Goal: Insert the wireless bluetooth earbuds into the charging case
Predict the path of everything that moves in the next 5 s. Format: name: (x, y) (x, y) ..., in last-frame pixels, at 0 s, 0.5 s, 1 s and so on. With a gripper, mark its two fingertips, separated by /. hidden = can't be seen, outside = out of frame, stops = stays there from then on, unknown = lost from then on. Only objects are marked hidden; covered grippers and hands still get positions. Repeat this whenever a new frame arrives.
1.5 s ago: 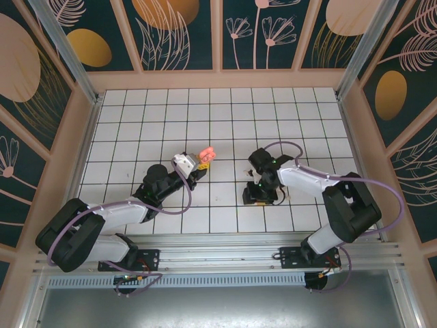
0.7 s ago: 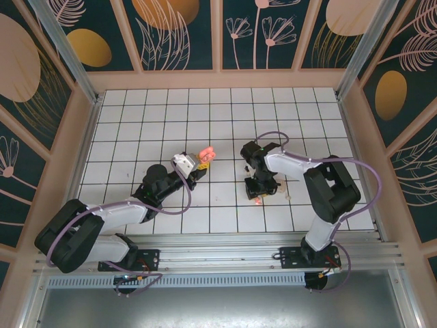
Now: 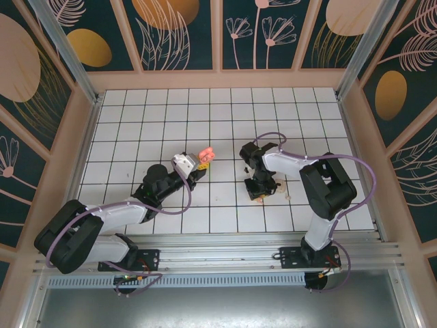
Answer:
coral pink charging case: (206, 156) (206, 157) (206, 157) (212, 157) (219, 157) (223, 156) stops
coral pink earbud: (259, 200) (258, 197) (258, 195) (248, 180) (236, 161) (228, 150) stops
robot's left gripper: (204, 160)/(207, 163) (204, 160)/(207, 163) (205, 160)/(207, 163) (216, 168)/(219, 171) (223, 162)/(225, 165) (224, 160)/(226, 163) stops
robot's right gripper: (255, 199)/(260, 197) (255, 199)/(261, 197) (255, 196)/(259, 195) (241, 159)/(245, 160) (235, 149)/(238, 149) (231, 146)/(234, 146) (233, 149)/(235, 149) (231, 150)/(236, 150) (235, 145)/(243, 145) (237, 149)/(239, 150) (234, 152)/(235, 152)

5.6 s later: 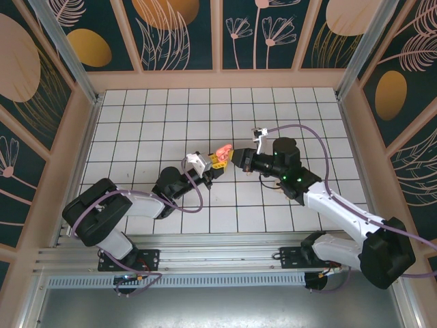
coral pink charging case: (223, 154) (224, 154) (224, 154) (225, 155) (226, 158) (226, 160) (226, 163) (226, 165) (226, 166) stops
coral pink earbud: (227, 148) (228, 148) (228, 148) (229, 149) (230, 152) (230, 155) (231, 158) (231, 160) hidden hidden hidden
robot's left gripper: (224, 158)/(226, 161) (224, 158)/(226, 161) (224, 158)/(227, 161) (225, 159)/(227, 163) (225, 162)/(227, 165) (226, 166)/(228, 169) (225, 167)/(226, 171) stops
robot's right gripper: (229, 153)/(231, 153) (231, 153)/(234, 153) (233, 150)/(234, 149) (234, 156)/(237, 156) (239, 151)/(247, 148) (239, 162)/(247, 150) (240, 172)/(246, 153) (238, 178)/(241, 153) (235, 179)/(235, 154) (234, 179)/(231, 154) (229, 182)/(226, 159)

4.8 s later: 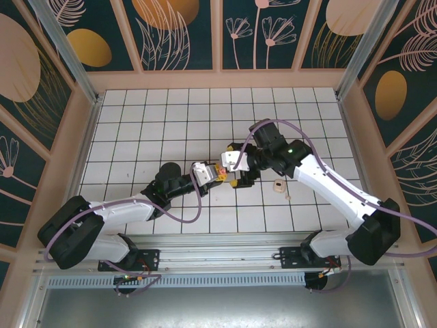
coral pink charging case: (225, 168) (225, 169) (223, 163) (223, 166) (223, 167) (224, 165) (217, 161) (225, 158) (226, 157) stops
robot's left gripper: (224, 170)/(226, 174) (224, 169)/(226, 173) (222, 166)/(224, 170) (223, 169)/(225, 173) (223, 168)/(224, 172) (221, 165)/(223, 169) (215, 163)/(217, 165) (225, 161)/(228, 161) (225, 160)/(227, 160) (223, 155)/(225, 154) (225, 153)/(227, 152)
robot's right gripper: (231, 181)/(227, 157) (229, 180)/(227, 161) (235, 186)/(236, 164) (227, 182)/(227, 156) (230, 183)/(229, 163) (236, 172)/(241, 154) (243, 159)/(256, 153) (245, 158)/(258, 156) (245, 160)/(259, 159) (243, 161)/(256, 160) (241, 160)/(255, 159)

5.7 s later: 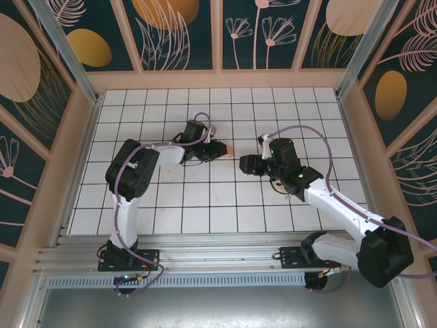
robot's left gripper: (224, 154)/(227, 152) (222, 156)/(226, 153) (217, 156)/(225, 153) (201, 151)/(211, 149) (193, 156)/(203, 155) (190, 160)/(201, 159) (191, 160)/(201, 159) (191, 159)/(201, 158) (192, 159)/(202, 158) (198, 157)/(207, 156) (204, 146)/(212, 145)
robot's right gripper: (242, 160)/(255, 159) (242, 160)/(256, 159) (242, 160)/(256, 158) (253, 158)/(268, 159) (280, 173)/(294, 177) (277, 176)/(290, 180) (273, 181)/(286, 184) (272, 183)/(285, 186) (275, 187)/(285, 189) (268, 167)/(278, 168) (256, 155)/(265, 154)

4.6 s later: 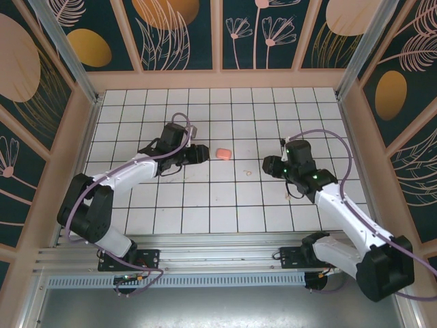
beige charging case: hidden (257, 150) (250, 149) (239, 151) (231, 152) (227, 153) stops
robot's left gripper: (199, 155)/(208, 154) (205, 148)/(213, 147) (209, 149)/(216, 148) (211, 149)/(217, 148) (214, 145)/(219, 145) (218, 146)/(223, 145) (219, 147)/(223, 146) (219, 148)/(223, 148) (222, 152)/(224, 152) stops
robot's right gripper: (266, 163)/(275, 164) (254, 154)/(262, 152) (248, 149)/(257, 145) (232, 155)/(239, 149) (225, 160)/(232, 152) (224, 157)/(231, 149) (223, 156)/(229, 147) (221, 152)/(227, 144) (221, 156)/(227, 147) (219, 159)/(229, 146) (228, 151)/(236, 137)

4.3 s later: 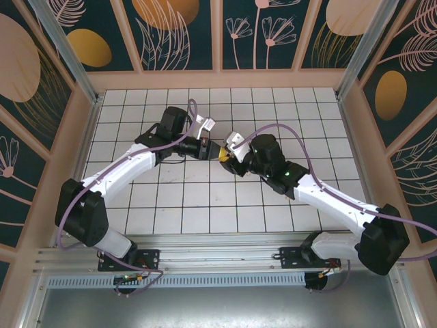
robot's left gripper: (222, 153)/(224, 153) (223, 152)/(224, 153) (222, 155)/(222, 157) (223, 158)/(223, 161) (225, 162)/(225, 165) (225, 162)/(225, 165) (223, 158)/(224, 168) (223, 158)/(223, 170) (223, 161)/(223, 166) stops
robot's right gripper: (221, 158)/(228, 148) (226, 153)/(235, 140) (239, 144)/(247, 131) (241, 152)/(243, 139) (232, 160)/(232, 148) (231, 165)/(230, 157) (231, 163)/(231, 158) (228, 162)/(227, 158) (227, 163)/(227, 158) (228, 161)/(229, 150) (232, 152)/(234, 141)

